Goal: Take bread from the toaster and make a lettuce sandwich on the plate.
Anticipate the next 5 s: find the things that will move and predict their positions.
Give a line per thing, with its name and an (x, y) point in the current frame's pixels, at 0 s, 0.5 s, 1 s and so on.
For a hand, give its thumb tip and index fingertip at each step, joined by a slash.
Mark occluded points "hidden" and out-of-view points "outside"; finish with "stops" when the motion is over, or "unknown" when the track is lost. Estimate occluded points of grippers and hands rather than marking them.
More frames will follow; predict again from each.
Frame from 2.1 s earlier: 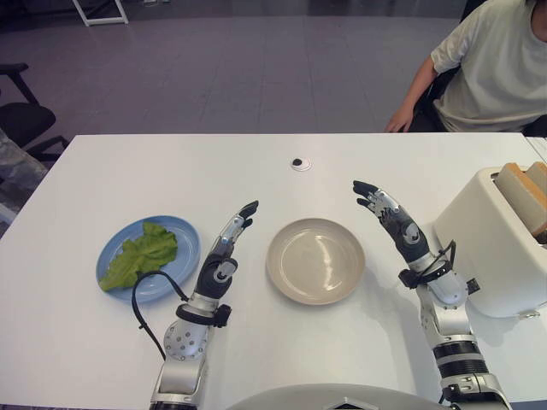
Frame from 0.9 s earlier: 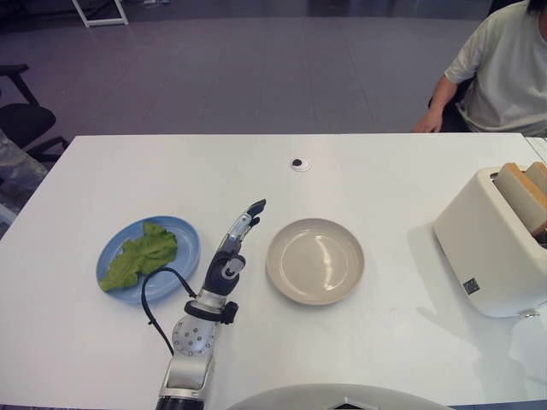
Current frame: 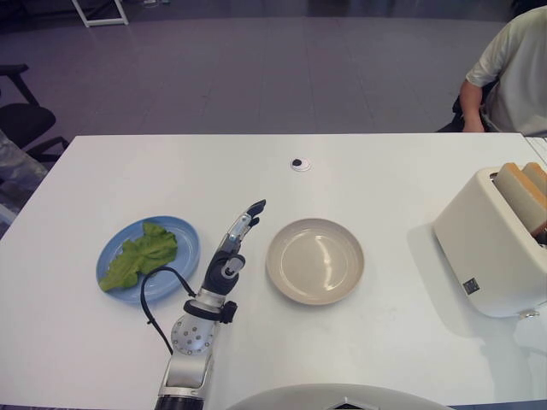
white bread slice: (540, 182) (448, 195) (356, 208) (327, 233) (317, 255) stops
green lettuce leaf: (141, 255) (141, 255) (141, 255) (141, 255) (141, 255) (141, 255) (141, 253) (141, 256) (193, 238) (279, 246) (331, 249)
left robot hand: (239, 261)/(266, 200) (240, 257)/(265, 199) (240, 254)/(265, 198) (240, 253)/(265, 197) (219, 255)/(233, 204) (132, 269)/(106, 236) (115, 279)/(103, 258) (106, 268)/(98, 249) (152, 237)/(147, 214) (245, 237)/(244, 216) (302, 235)/(303, 215)
right robot hand: outside outside (349, 212)/(341, 190) (331, 260)/(317, 223) (317, 300)/(296, 248) (331, 269)/(312, 217) (329, 270)/(311, 221) (329, 269)/(312, 220) (344, 249)/(331, 200) (358, 226)/(349, 180) (359, 219)/(352, 175)

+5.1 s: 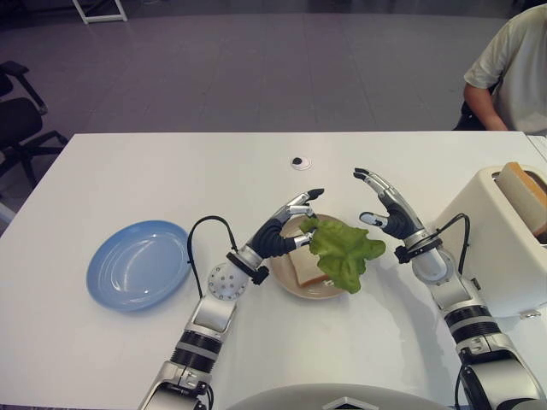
white bread slice: (524, 201) (524, 201) (524, 201) (524, 201) (524, 201) (524, 201) (509, 204) (436, 219) (363, 234) (338, 239) (325, 242)
green lettuce leaf: (342, 250) (323, 255) (326, 251) (326, 251) (326, 250) (326, 250) (326, 250) (326, 250) (326, 250) (327, 252) (328, 254)
left robot hand: (314, 234)/(315, 215) (295, 238)/(295, 221) (297, 233)/(297, 217) (296, 229)/(296, 205) (290, 233)/(294, 196) (271, 260)/(289, 202) (272, 259)/(289, 200) (268, 256)/(283, 194) (265, 253)/(276, 188) (284, 280)/(295, 214) (309, 313)/(319, 250)
right robot hand: (360, 217)/(353, 174) (357, 219)/(351, 177) (353, 222)/(347, 180) (352, 223)/(345, 180) (350, 223)/(344, 179) outside (508, 223)/(531, 189) (441, 217)/(457, 193) (375, 211)/(384, 197) (349, 216)/(357, 203) (333, 223)/(341, 210)

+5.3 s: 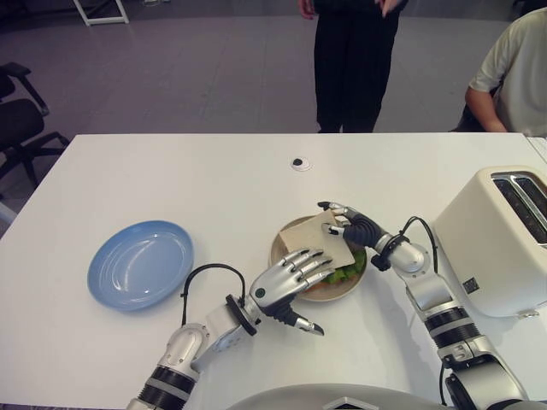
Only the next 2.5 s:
white bread slice: (318, 260) (318, 260) (316, 261) (310, 252) (310, 228) (309, 204)
white bread slice: (317, 243) (316, 246) (312, 247) (308, 239) (307, 216) (306, 193)
green lettuce leaf: (329, 255) (329, 256) (327, 257) (321, 249) (320, 224) (318, 200)
beige plate: (318, 259) (318, 259) (315, 259) (310, 251) (310, 227) (309, 204)
left robot hand: (324, 333)/(334, 271) (318, 324)/(330, 262) (298, 308)/(307, 248) (273, 294)/(271, 283) (247, 268)/(257, 231) (221, 243)/(242, 180)
right robot hand: (323, 227)/(332, 214) (358, 228)/(344, 215) (375, 288)/(368, 267) (346, 294)/(346, 284) (364, 259)/(356, 228) (381, 225)/(366, 173)

